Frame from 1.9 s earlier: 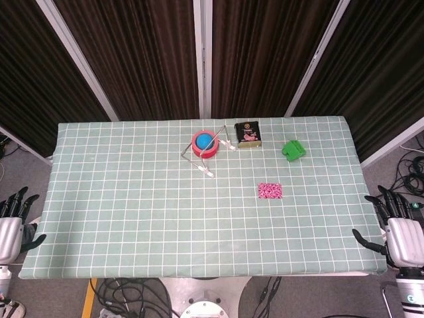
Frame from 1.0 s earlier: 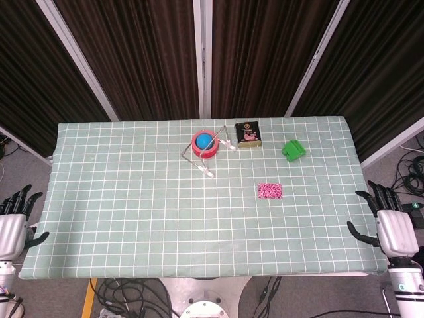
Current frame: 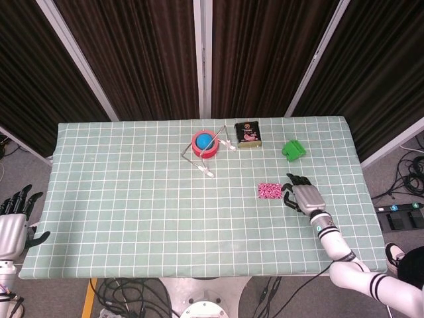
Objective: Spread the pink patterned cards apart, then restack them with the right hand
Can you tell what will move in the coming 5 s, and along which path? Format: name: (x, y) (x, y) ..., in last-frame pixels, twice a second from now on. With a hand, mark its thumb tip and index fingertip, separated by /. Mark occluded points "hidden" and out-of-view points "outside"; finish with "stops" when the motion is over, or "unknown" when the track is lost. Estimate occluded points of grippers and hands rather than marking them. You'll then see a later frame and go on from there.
pink patterned card: (270, 191) (270, 191) (256, 191) (256, 191) (253, 191) (240, 191) (229, 191) stops
pink patterned card: hidden hidden hidden hidden (267, 191) (257, 191) (249, 191) stops
right robot hand: (288, 192)/(282, 190) (280, 192)/(276, 189) (260, 193)/(257, 190) (254, 189)/(250, 187) (270, 191)/(267, 189) (256, 193)/(253, 190) (247, 193)/(244, 190) (256, 190)/(252, 188) (257, 195)/(254, 192) (258, 188)/(255, 185) (249, 185)/(247, 183)

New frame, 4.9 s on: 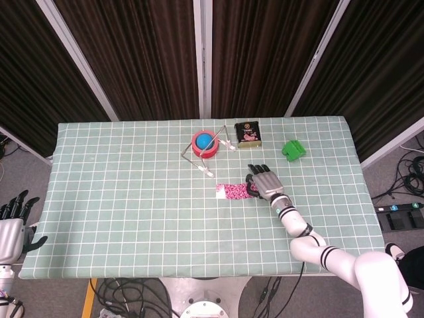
pink patterned card: (249, 191) (249, 199) (250, 203) stops
pink patterned card: hidden (270, 191) (270, 191) (270, 191) (270, 191) (270, 191) (270, 191) (271, 189) (262, 187) (237, 189) (226, 191)
right robot hand: (249, 184)/(246, 181) (250, 193)/(247, 190) (254, 198)/(251, 196) (259, 200)/(262, 188) (267, 200)/(269, 181) (270, 200)/(268, 182) (270, 200)/(269, 182) (270, 198)/(270, 181) (262, 196)/(261, 179) (238, 198)/(235, 181) (227, 200)/(224, 183)

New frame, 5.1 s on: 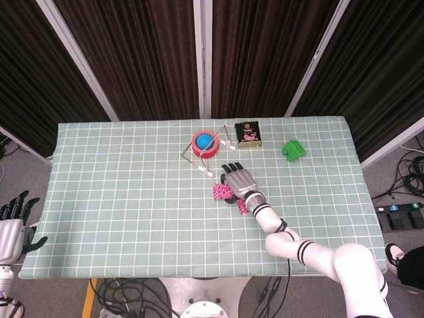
pink patterned card: (250, 205) (250, 205) (250, 205) (250, 205) (250, 205) (250, 205) (251, 205) (241, 196) (227, 192) stops
right robot hand: (225, 200)/(223, 183) (228, 201)/(225, 184) (241, 207)/(236, 188) (250, 212)/(243, 193) (251, 213)/(245, 195) (252, 213)/(246, 196) (252, 212)/(248, 197) (243, 204)/(240, 188) (229, 200)/(226, 183) stops

